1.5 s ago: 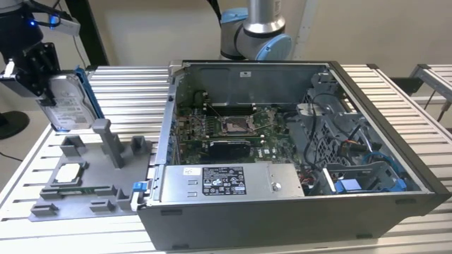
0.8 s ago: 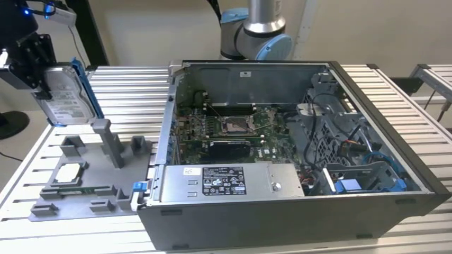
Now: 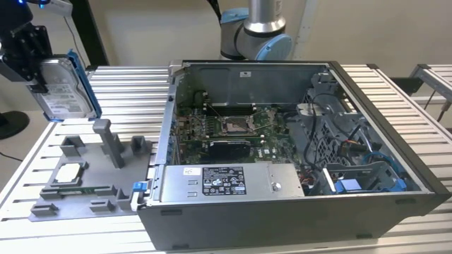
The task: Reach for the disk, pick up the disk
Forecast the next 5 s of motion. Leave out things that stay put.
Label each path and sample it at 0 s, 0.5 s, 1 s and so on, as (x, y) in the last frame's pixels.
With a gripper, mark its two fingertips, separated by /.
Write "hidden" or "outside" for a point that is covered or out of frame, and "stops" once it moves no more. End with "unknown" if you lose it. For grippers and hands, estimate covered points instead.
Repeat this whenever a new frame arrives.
hard disk in blue caddy: (64, 88) (61, 84) (59, 80) (56, 74) (53, 69) (50, 64) (46, 56) (41, 48) (36, 39) (33, 34) (33, 33)
black robot gripper: (40, 92)/(45, 85) (36, 87)/(42, 80) (33, 83)/(40, 75) (30, 77)/(36, 70) (27, 72)/(33, 65) (23, 66)/(30, 60) (18, 58)/(25, 52) (13, 48)/(19, 43) (7, 38)/(14, 33) (3, 32)/(10, 27) (3, 31)/(10, 26)

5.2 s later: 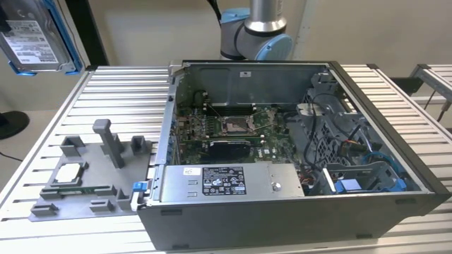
hard disk in blue caddy: (32, 32) (32, 32) (32, 32) (33, 32) (35, 32) (41, 32) (50, 32) (59, 32) (67, 32) (79, 32) (90, 32)
black robot gripper: (3, 31)/(10, 26) (3, 31)/(10, 26) (3, 31)/(10, 26) (3, 31)/(10, 26) (5, 31)/(13, 26) (12, 31)/(19, 26) (22, 31)/(29, 26) (32, 31)/(38, 26) (42, 31)/(48, 26) (55, 31)/(61, 26) (67, 31)/(72, 26)

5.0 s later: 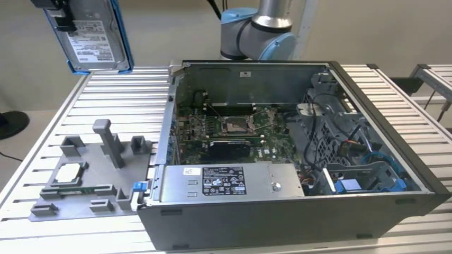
hard disk in blue caddy: (90, 32) (101, 32) (112, 32) (124, 32) (135, 32) (147, 32) (158, 32) (169, 32) (179, 32) (190, 32) (203, 32)
black robot gripper: (67, 31)/(72, 26) (79, 31)/(84, 26) (91, 31)/(95, 26) (103, 31)/(107, 26) (116, 31)/(120, 26) (129, 31)/(131, 26) (140, 31)/(143, 26) (152, 31)/(155, 26) (163, 31)/(165, 26) (174, 31)/(176, 26) (189, 31)/(189, 26)

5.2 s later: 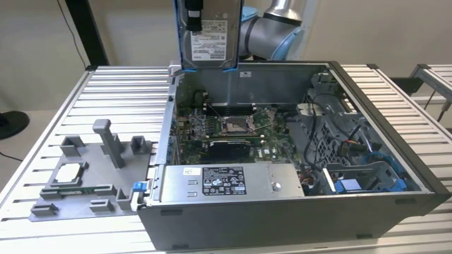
hard disk in blue caddy: (208, 32) (224, 32) (237, 32) (250, 32) (263, 32) (275, 32) (288, 32) (300, 32) (312, 32) (323, 32) (334, 32)
black robot gripper: (194, 31)/(195, 26) (210, 31)/(211, 26) (224, 31)/(224, 26) (237, 31)/(237, 26) (250, 31)/(250, 26) (263, 31)/(262, 26) (276, 31)/(275, 26) (289, 31)/(287, 26) (302, 31)/(299, 26) (314, 30)/(311, 25) (325, 30)/(321, 25)

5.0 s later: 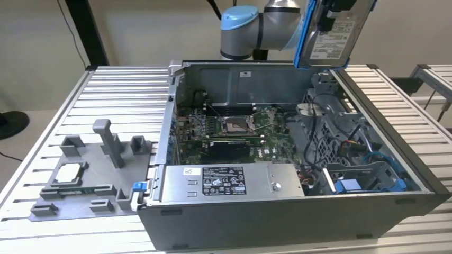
hard disk in blue caddy: (334, 32) (335, 32) (336, 33) (337, 34) (340, 37) (343, 40) (347, 44) (352, 47) (356, 50) (361, 55) (367, 59)
black robot gripper: (325, 30)/(321, 25) (325, 30)/(322, 25) (326, 31)/(323, 26) (328, 32)/(324, 28) (331, 36)/(328, 31) (334, 39)/(331, 33) (338, 42)/(334, 36) (342, 45)/(338, 39) (347, 48)/(343, 42) (352, 53)/(347, 46) (357, 57)/(352, 51)

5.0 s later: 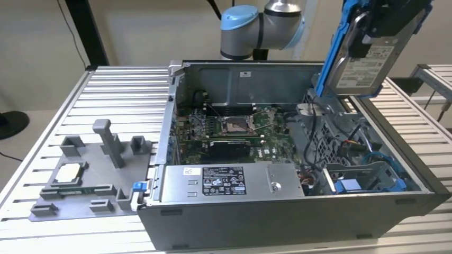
hard disk in blue caddy: (367, 59) (373, 65) (380, 70) (387, 77) (394, 84) (400, 91) (403, 98) (405, 105) (408, 111) (410, 114) (411, 116)
black robot gripper: (357, 57)/(352, 51) (364, 62)/(359, 56) (371, 69)/(365, 62) (379, 77)/(373, 69) (387, 85)/(380, 77) (395, 92)/(388, 84) (397, 99)/(390, 91) (400, 107)/(392, 97) (402, 113)/(394, 103) (404, 117)/(396, 107) (404, 118)/(397, 108)

